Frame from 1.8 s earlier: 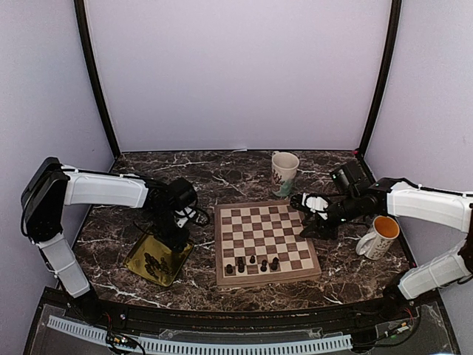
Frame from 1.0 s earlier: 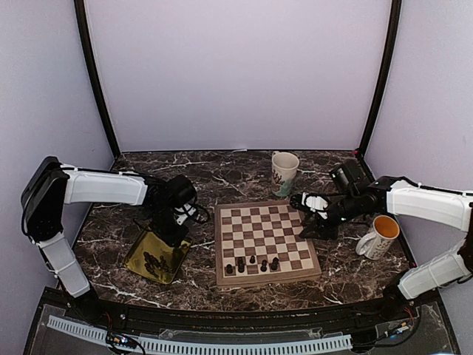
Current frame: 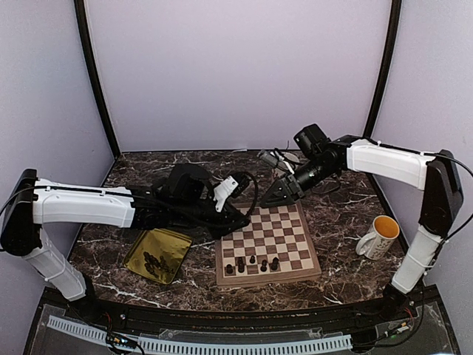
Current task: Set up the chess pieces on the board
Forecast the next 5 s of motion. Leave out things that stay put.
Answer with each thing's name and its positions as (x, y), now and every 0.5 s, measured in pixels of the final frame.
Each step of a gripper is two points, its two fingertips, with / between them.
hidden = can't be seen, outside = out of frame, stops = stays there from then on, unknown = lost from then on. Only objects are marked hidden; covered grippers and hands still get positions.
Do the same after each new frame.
black chess bishop: (248, 220) (250, 218) (251, 216) (266, 209) (286, 220) (293, 246) (289, 259) (286, 263) stops
robot's left gripper: (245, 219)/(248, 223) (247, 220)/(250, 224) (248, 218)/(252, 221) (235, 208)/(249, 221) (210, 199)/(226, 210) (207, 201)/(223, 208) (211, 207)/(226, 212) stops
robot's right gripper: (261, 206)/(262, 203) (251, 211)/(252, 209) (250, 210)/(251, 209) (257, 211)/(257, 210) (292, 211)/(292, 209) (295, 246)/(295, 243) (287, 259)/(287, 256) (284, 262)/(284, 260) stops

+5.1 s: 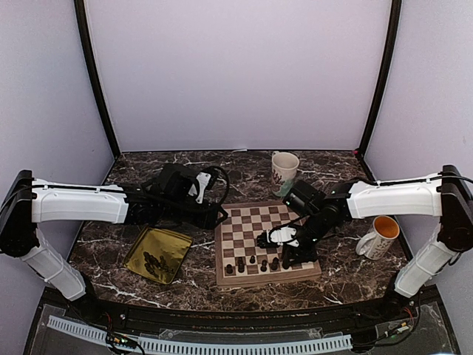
black chess knight: (148, 257) (148, 257) (148, 257) (148, 257) (148, 257) (148, 257) (153, 243) (172, 227) (199, 226) (228, 233) (242, 238)
robot's left gripper: (212, 211)/(227, 216) (205, 215)/(220, 219) (158, 233)/(173, 239) (141, 243)/(152, 246) (141, 250)/(151, 252) (144, 253)/(152, 255) (148, 244)/(153, 245) (158, 227)/(163, 228) (219, 217)/(224, 219) (237, 227)/(241, 230) (239, 233)/(246, 239)
robot's right gripper: (284, 266)/(283, 259) (290, 257)/(289, 246) (307, 241)/(307, 231) (306, 240)/(307, 231) (306, 240)/(307, 231) (306, 240)/(307, 231) (306, 240)/(307, 231) (307, 240)/(307, 231) stops

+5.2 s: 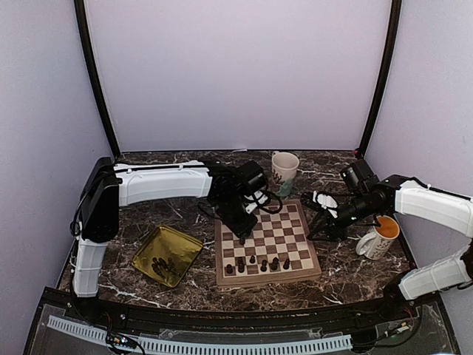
black chess knight: (242, 240) (242, 240) (242, 240) (242, 240) (242, 240) (245, 238) (253, 233) (285, 236) (294, 250) (298, 260) (296, 262)
robot's left gripper: (240, 228)/(248, 236) (214, 188)/(225, 196) (176, 167)/(190, 173) (158, 164)/(172, 168) (158, 164)/(172, 168) (159, 164)/(173, 169) (161, 165)/(174, 169) (162, 167)/(175, 172) (163, 171)/(176, 176) stops
robot's right gripper: (309, 237)/(310, 228) (298, 204)/(300, 194) (260, 217)/(262, 206) (246, 234)/(247, 220) (240, 243)/(240, 231) (241, 242)/(241, 237) (250, 235)/(251, 231) (284, 236)/(284, 232) (299, 258)/(298, 254) (297, 261)/(297, 257) (295, 263)/(294, 259)

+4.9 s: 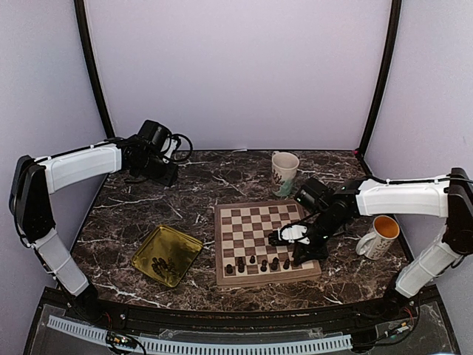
gold square tray: (167, 255) (167, 255) (167, 255) (167, 255) (167, 255) (167, 255) (167, 255) (167, 255) (167, 255) (167, 255) (173, 242)
black chess rook: (155, 262) (155, 262) (155, 262) (155, 262) (155, 262) (155, 262) (155, 262) (155, 262) (155, 262) (155, 262) (160, 245)
robot's left gripper: (164, 174)/(177, 178) (165, 174)/(177, 179) (164, 174)/(177, 179) (167, 176)/(179, 179) (148, 229)/(160, 230) (149, 253)/(157, 254) (153, 258)/(160, 260) (150, 256)/(158, 258) (149, 253)/(158, 255) (151, 259)/(156, 260) (159, 240)/(163, 242)
robot's right gripper: (295, 262)/(295, 258) (295, 265)/(295, 260) (299, 266)/(297, 257) (303, 236)/(303, 226) stops

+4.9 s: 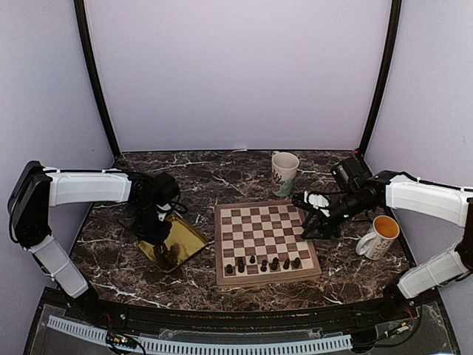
black chess rook: (158, 247) (170, 234) (196, 220) (235, 240) (235, 241) (235, 241) (235, 241) (235, 241) (235, 241) (235, 241) (264, 230)
robot's left gripper: (156, 243)/(160, 245) (163, 236)/(167, 237) (200, 214)/(203, 216) (235, 235)/(238, 238) (235, 231)/(242, 237) (209, 187)/(217, 193) (159, 164)/(175, 169) (156, 159)/(173, 163) (158, 160)/(174, 164) stops
robot's right gripper: (303, 237)/(303, 227) (303, 237)/(304, 227) (303, 237)/(304, 227) (303, 237)/(304, 227) (304, 237)/(305, 227) (290, 214)/(291, 204) (251, 230)/(251, 219) (238, 240)/(238, 230) (235, 243)/(235, 237) (235, 241)/(235, 238) (260, 229)/(261, 227)

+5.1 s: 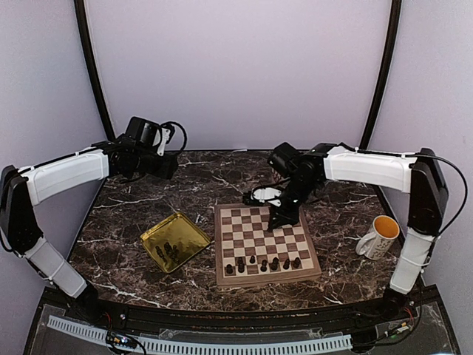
black chess rook: (270, 228) (300, 239) (310, 260) stops
robot's left gripper: (162, 162)/(178, 166) (165, 165)/(180, 169) (165, 167)/(180, 171) (166, 167)/(181, 171) (166, 168)/(181, 172) (167, 168)/(182, 172) (166, 169)/(182, 174) (157, 192)/(170, 195) (145, 235)/(154, 236) (153, 242)/(161, 243) (156, 249)/(162, 250)
robot's right gripper: (271, 227)/(271, 224) (302, 234)/(302, 232) (311, 258)/(311, 255) (309, 258)/(309, 255) (308, 260)/(308, 257) (309, 264)/(308, 257) (308, 257)/(308, 248) (316, 231)/(319, 222) stops

